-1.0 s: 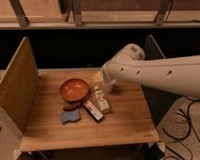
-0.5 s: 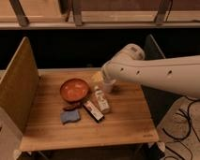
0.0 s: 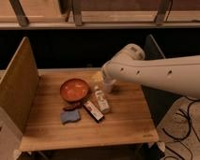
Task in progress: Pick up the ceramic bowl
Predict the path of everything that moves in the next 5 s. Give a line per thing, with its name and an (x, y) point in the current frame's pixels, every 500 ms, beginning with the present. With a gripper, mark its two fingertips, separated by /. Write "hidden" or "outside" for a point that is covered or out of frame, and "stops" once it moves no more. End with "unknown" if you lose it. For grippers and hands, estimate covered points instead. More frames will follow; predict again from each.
robot's right gripper: (95, 79)/(115, 67) (95, 79)/(115, 67) (95, 79)/(115, 67) (93, 78)/(113, 68) (85, 82)/(103, 71) (79, 87)/(95, 76) (79, 87)/(95, 76) (75, 88)/(89, 78) (77, 90)/(90, 81) (77, 91)/(90, 84) (81, 88)/(85, 86)

